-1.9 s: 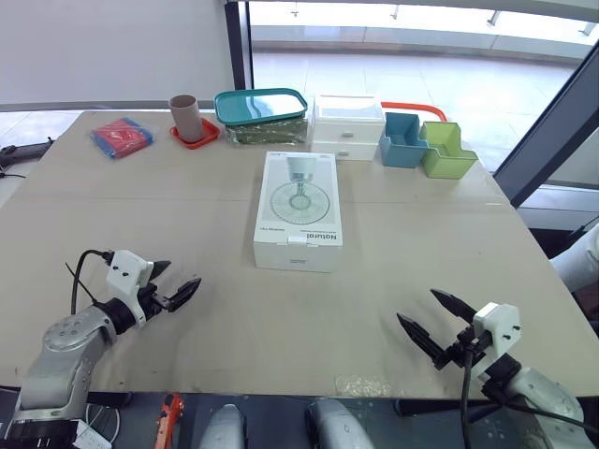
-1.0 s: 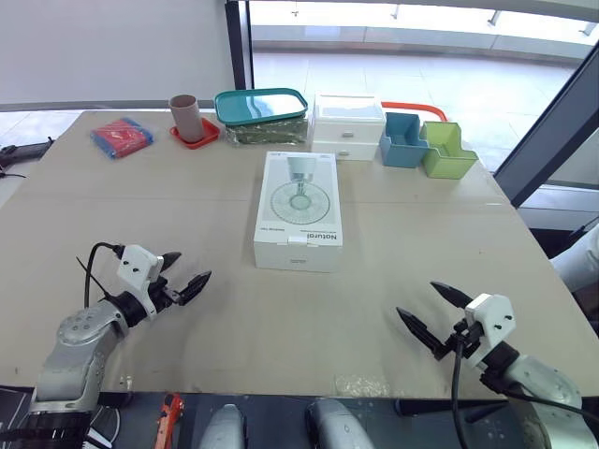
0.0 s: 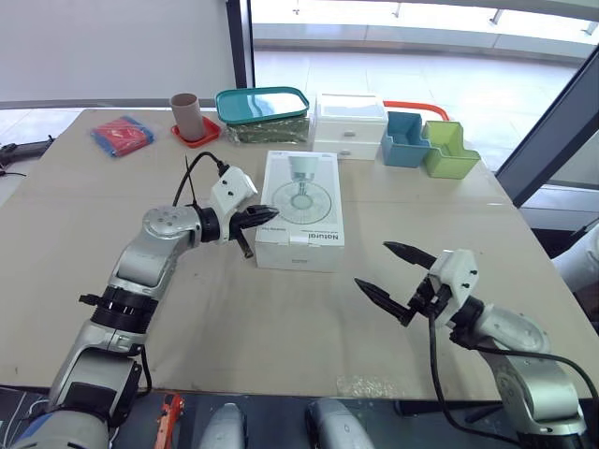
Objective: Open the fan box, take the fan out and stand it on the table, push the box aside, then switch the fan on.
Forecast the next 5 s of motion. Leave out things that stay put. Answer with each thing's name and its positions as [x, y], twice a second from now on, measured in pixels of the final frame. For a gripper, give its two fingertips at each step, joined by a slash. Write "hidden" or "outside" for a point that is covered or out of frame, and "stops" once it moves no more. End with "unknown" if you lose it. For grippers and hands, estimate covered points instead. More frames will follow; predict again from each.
left gripper: [276, 209]/[279, 211] [280, 216]/[283, 218] [283, 218]/[285, 220] [284, 219]/[286, 221] [285, 219]/[288, 222] [287, 220]/[290, 223] [289, 221]/[292, 224] [290, 222]/[293, 224] [291, 223]/[294, 225] [286, 220]/[289, 223] [283, 219]/[286, 222]
right gripper: [354, 278]/[383, 243] [312, 258]/[337, 217] [299, 246]/[323, 205] [295, 245]/[316, 203] [297, 240]/[317, 198] [303, 230]/[324, 187] [311, 233]/[332, 191] [323, 256]/[342, 216] [321, 278]/[335, 236] [323, 311]/[330, 266] [337, 292]/[353, 256]

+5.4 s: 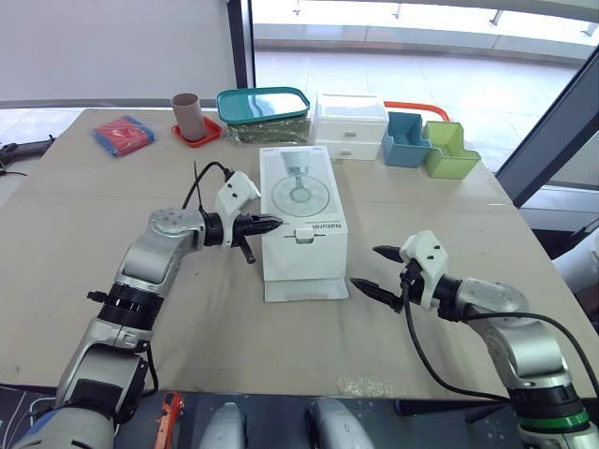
left gripper: [281, 219]/[284, 222] [281, 219]/[284, 222] [282, 219]/[284, 222] [276, 217]/[279, 219] [270, 214]/[272, 216] [272, 211]/[274, 214] [269, 192]/[271, 195] [271, 171]/[273, 174] [277, 206]/[280, 209] [280, 208]/[283, 211] [282, 210]/[285, 212]
right gripper: [349, 278]/[372, 248] [334, 290]/[355, 258] [323, 298]/[345, 264] [319, 292]/[341, 255] [321, 271]/[335, 243] [326, 242]/[329, 234] [327, 216]/[329, 212] [322, 214]/[325, 210] [319, 216]/[321, 213] [314, 229]/[316, 227] [317, 245]/[319, 242]

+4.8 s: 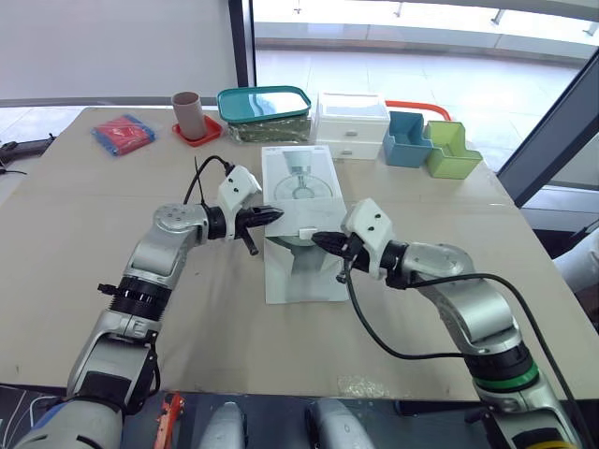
left gripper: [282, 210]/[285, 212] [282, 210]/[285, 212] [282, 210]/[285, 212] [283, 211]/[285, 214] [284, 212]/[286, 214] [286, 213]/[289, 216] [288, 214]/[291, 217] [288, 214]/[291, 217] [287, 216]/[290, 218] [281, 222]/[283, 225] [277, 229]/[279, 232]
right gripper: [311, 238]/[313, 235] [327, 257]/[329, 254] [361, 251]/[364, 248] [343, 229]/[346, 226] [338, 231]/[340, 228] [339, 230]/[342, 227] [348, 224]/[351, 221] [364, 205]/[367, 202] [322, 211]/[324, 208] [320, 215]/[322, 212] [320, 218]/[322, 214]

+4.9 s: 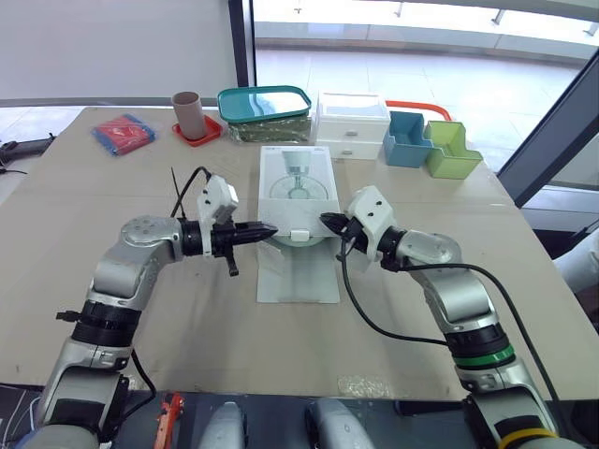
left gripper: [276, 227]/[278, 230] [283, 235]/[285, 238] [285, 244]/[286, 247] [292, 238]/[295, 241] [285, 247]/[287, 251] [253, 254]/[255, 258] [251, 232]/[254, 235] stops

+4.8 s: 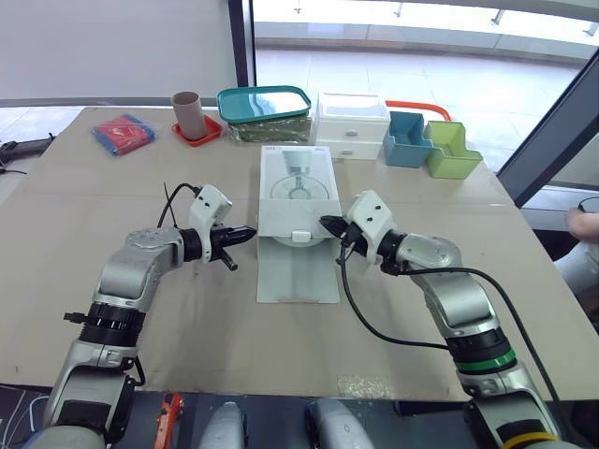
left gripper: [255, 229]/[257, 231] [251, 232]/[253, 235] [262, 248]/[264, 251] [272, 262]/[274, 265] [278, 276]/[279, 279] [289, 273]/[290, 275] [294, 255]/[293, 258] [293, 246]/[292, 250] [294, 244]/[293, 248] [295, 241]/[294, 246] [297, 238]/[296, 243]

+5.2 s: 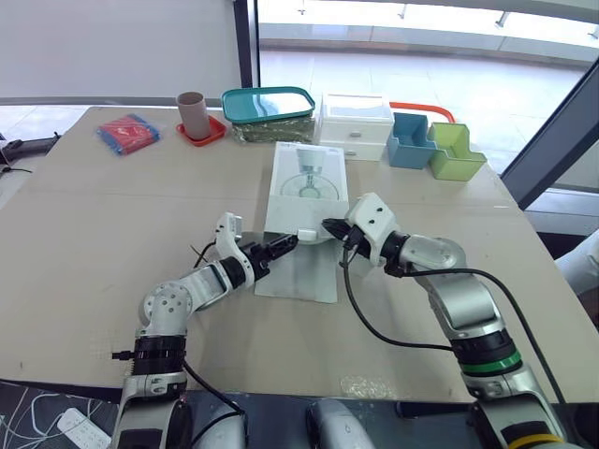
mint green desk fan: [306, 206] [306, 204] [305, 203] [305, 203] [305, 203] [306, 202] [307, 201] [308, 201] [305, 208] [301, 221] [297, 235]
left gripper: [298, 237]/[297, 242] [299, 237]/[298, 243] [300, 238]/[299, 244] [304, 237]/[296, 251] [307, 237]/[294, 257] [308, 235]/[295, 255] [307, 232]/[297, 247] [306, 229]/[300, 238] [301, 238]/[297, 244] [293, 255]/[291, 259] [285, 271]/[284, 274]

